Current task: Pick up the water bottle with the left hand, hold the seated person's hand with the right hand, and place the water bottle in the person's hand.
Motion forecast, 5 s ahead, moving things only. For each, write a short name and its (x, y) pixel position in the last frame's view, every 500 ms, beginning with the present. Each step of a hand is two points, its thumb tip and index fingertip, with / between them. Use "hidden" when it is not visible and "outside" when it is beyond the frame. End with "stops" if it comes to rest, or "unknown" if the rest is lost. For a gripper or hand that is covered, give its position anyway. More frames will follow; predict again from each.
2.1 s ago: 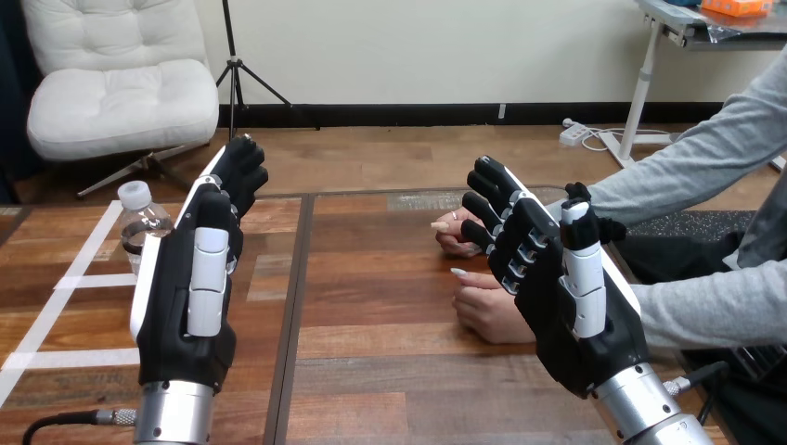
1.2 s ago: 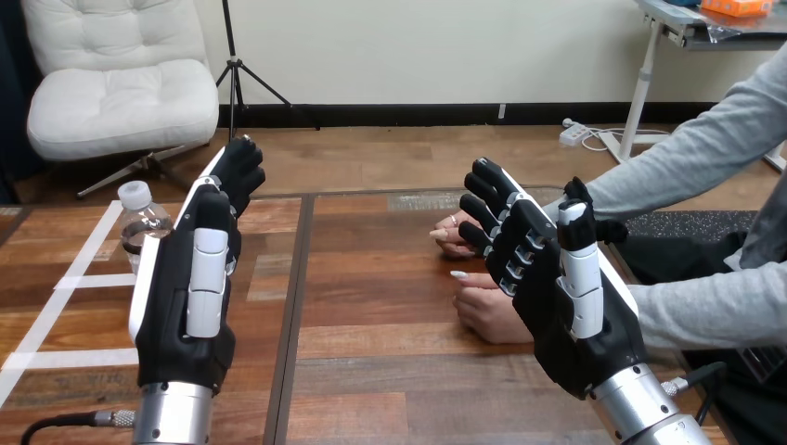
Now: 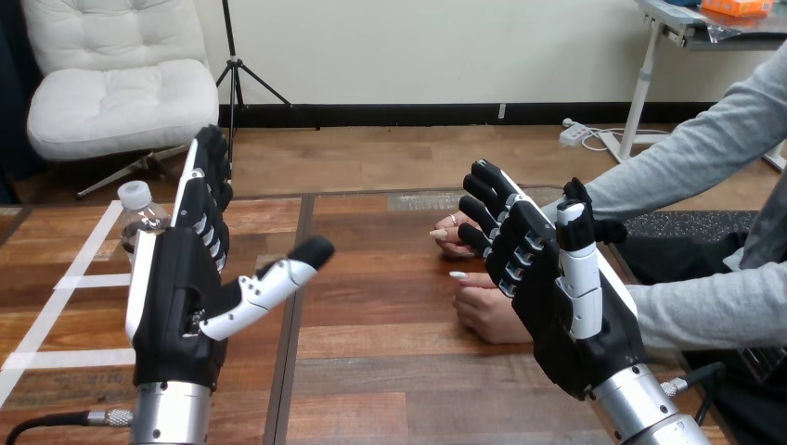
left robot hand: (327, 245)/(209, 129) (319, 257)/(186, 128) (277, 239)/(130, 114) (228, 208)/(63, 88) (198, 181)/(29, 58) (183, 160)/(10, 37) (185, 165)/(18, 45) (193, 176)/(40, 77) (200, 187)/(63, 114) (213, 195)/(81, 138) (212, 193)/(84, 147)

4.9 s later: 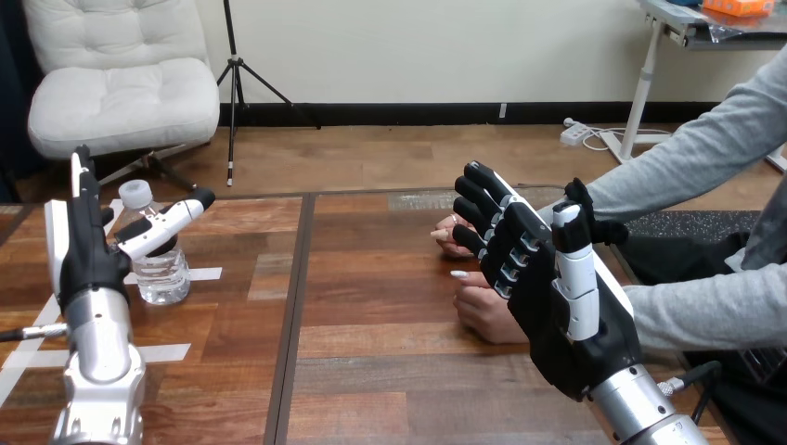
left robot hand: (210, 194)/(82, 148) (217, 190)/(91, 146) (222, 188)/(95, 149) (222, 191)/(95, 151) (218, 191)/(91, 151) (210, 190)/(81, 151) (206, 196)/(76, 155) (202, 202)/(72, 162) (201, 201)/(74, 163) (211, 200)/(90, 166) (220, 208)/(103, 178)

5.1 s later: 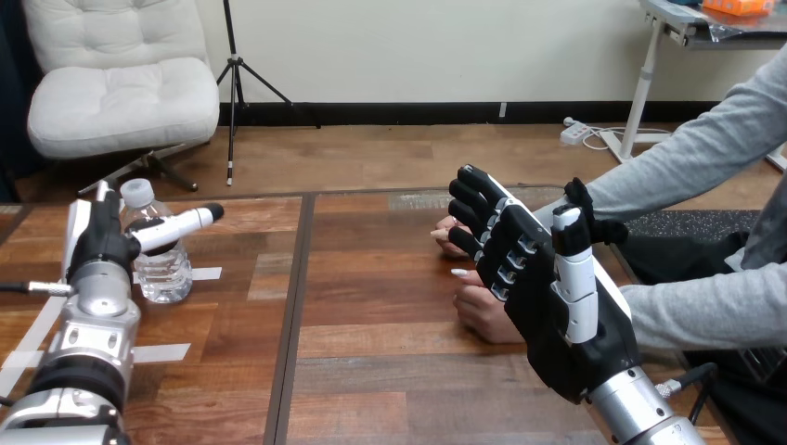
clear water bottle: (155, 243) (155, 243) (155, 243) (155, 243) (155, 243) (156, 243) (157, 242) (159, 242) (163, 240) (169, 238) (171, 235)
left robot hand: (221, 210)/(106, 181) (223, 215)/(118, 187) (219, 216)/(116, 187) (202, 224)/(113, 193) (186, 232)/(110, 200) (175, 235)/(113, 205) (173, 230)/(124, 207) (174, 225)/(131, 206) (177, 220)/(135, 201) (185, 213)/(143, 196) (192, 224)/(141, 200)

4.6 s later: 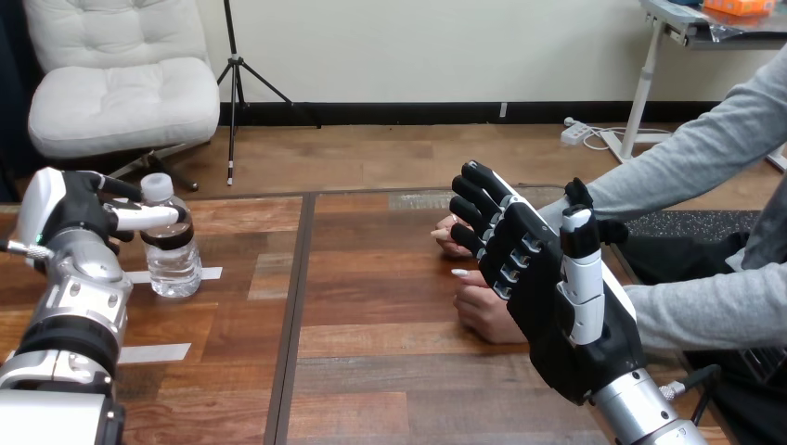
left robot hand: (186, 214)/(144, 197) (193, 225)/(140, 200) (201, 236)/(137, 204) (206, 236)/(130, 203) (207, 235)/(122, 199) (210, 233)/(116, 194) (213, 228)/(117, 190) (220, 221)/(124, 185) (230, 223)/(135, 185) (237, 225)/(143, 187) (239, 222)/(150, 183)

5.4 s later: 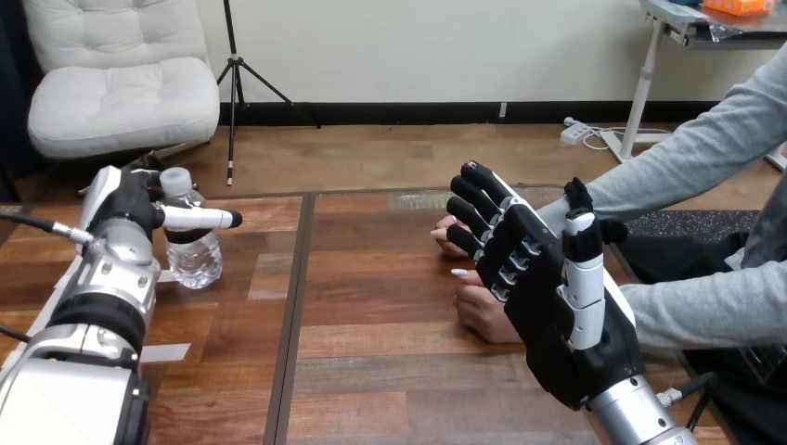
clear water bottle: (189, 231) (203, 236) (216, 241) (218, 241) (218, 240) (220, 238) (221, 239) (223, 239) (228, 237) stops
left robot hand: (241, 219)/(159, 176) (234, 219)/(174, 186) (232, 220)/(187, 196) (231, 221)/(188, 198) (231, 220)/(190, 197) (232, 214)/(192, 191) (232, 214)/(192, 192) (235, 215)/(195, 192) (243, 216)/(197, 190) (253, 218)/(197, 190) (260, 218)/(201, 194)

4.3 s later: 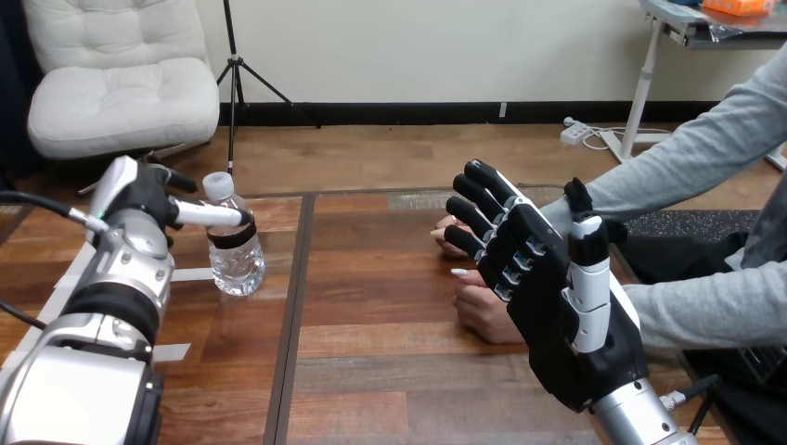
clear water bottle: (231, 236) (231, 236) (231, 236) (231, 236) (233, 236) (240, 235) (241, 237) (244, 241) (247, 244) stops
left robot hand: (250, 218)/(195, 188) (257, 218)/(199, 192) (265, 218)/(203, 197) (273, 218)/(207, 197) (286, 221)/(210, 191) (289, 226)/(217, 193) (277, 226)/(221, 193) (275, 223)/(219, 190) (277, 222)/(219, 189) (280, 222)/(220, 191) (277, 222)/(222, 195)

